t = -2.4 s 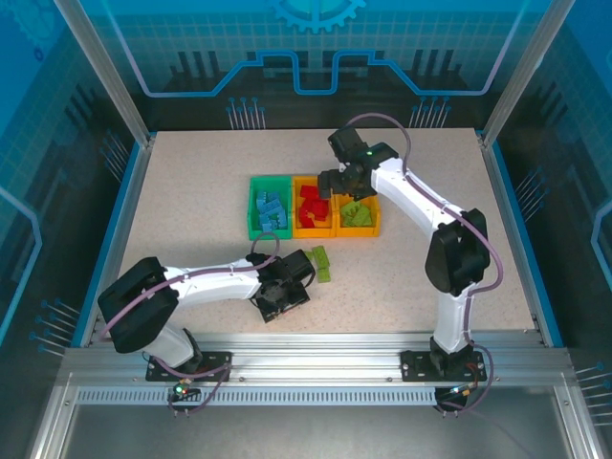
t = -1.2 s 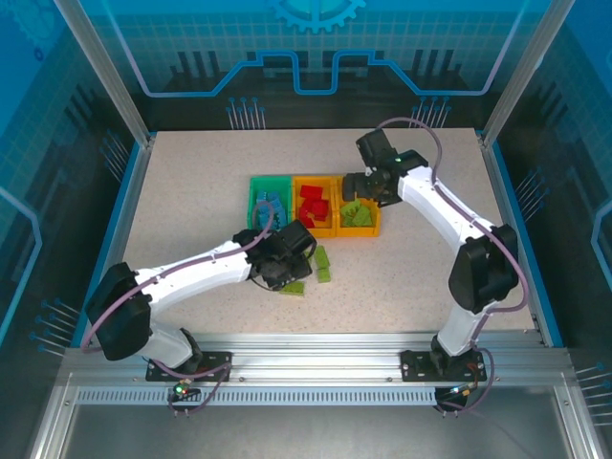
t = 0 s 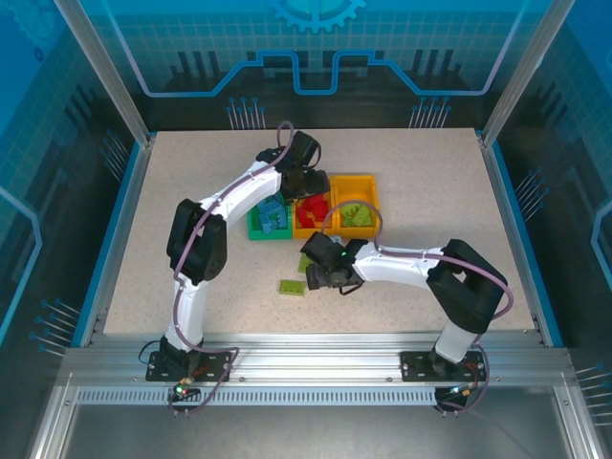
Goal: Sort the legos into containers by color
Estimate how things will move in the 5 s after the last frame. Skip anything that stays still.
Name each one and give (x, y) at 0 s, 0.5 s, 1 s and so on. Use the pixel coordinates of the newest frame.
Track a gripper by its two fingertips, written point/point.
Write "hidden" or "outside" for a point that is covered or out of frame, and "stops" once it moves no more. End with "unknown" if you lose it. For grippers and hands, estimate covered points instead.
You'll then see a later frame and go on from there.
robot's left gripper: (298, 198)/(322, 190) (286, 186)/(317, 174) (257, 213)/(289, 201) (262, 262)/(297, 258) (273, 287)/(308, 288) (275, 292)/(308, 293) (280, 291)/(301, 292) (300, 245)/(322, 247) (343, 196)/(364, 199) (335, 202)/(367, 205) (291, 192)/(326, 190)
robot's right gripper: (316, 279)/(343, 275) (321, 280)/(333, 278) (332, 250)/(343, 249) (350, 204)/(360, 204) (347, 202)/(366, 202) (351, 194)/(377, 195) (374, 202)/(403, 205) (385, 233)/(413, 238) (375, 263)/(403, 267) (365, 271)/(392, 272) (318, 268)/(344, 262)

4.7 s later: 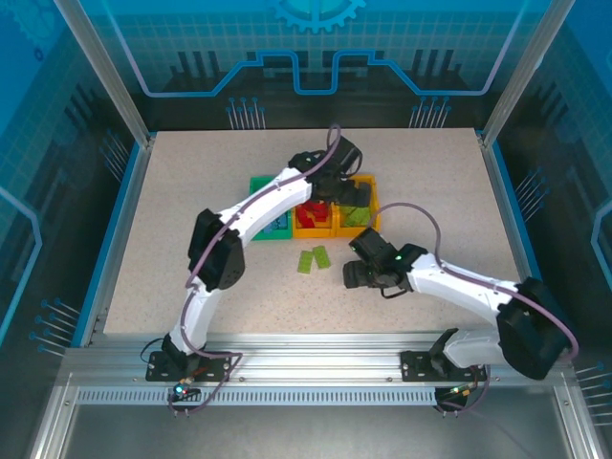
long lime green lego: (321, 256) hidden hidden hidden hidden (361, 211) (364, 211) stops
long lime green lego: (305, 262) (305, 262) (305, 262) (304, 262) (304, 262) hidden hidden (304, 260) hidden hidden (358, 214)
robot's left gripper: (328, 198)/(361, 200) (262, 208)/(296, 203) (245, 230)/(279, 222) (243, 236)/(277, 229) (257, 253)/(291, 249) (274, 270)/(307, 270) (287, 269)/(313, 268) (294, 267)/(306, 267) (319, 234)/(330, 234) (354, 204)/(365, 205) (336, 208)/(368, 210)
robot's right gripper: (352, 276)/(379, 274) (312, 268)/(337, 262) (316, 267)/(331, 261) (326, 269)/(335, 266) (357, 221)/(368, 220) (355, 209)/(367, 209) (353, 205)/(382, 206) (377, 215)/(408, 219) (394, 229)/(424, 235) (398, 237)/(428, 244) (400, 238)/(432, 245)

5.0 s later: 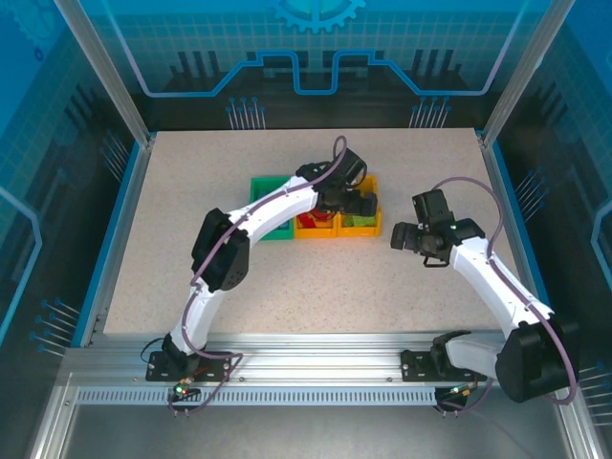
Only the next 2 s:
robot's left gripper: (336, 208)/(368, 210) (264, 193)/(300, 199) (201, 225)/(235, 225) (195, 220)/(227, 218) (199, 214)/(230, 213)
robot's right gripper: (400, 239)/(432, 245) (403, 232)/(438, 230) (400, 218)/(433, 216) stops

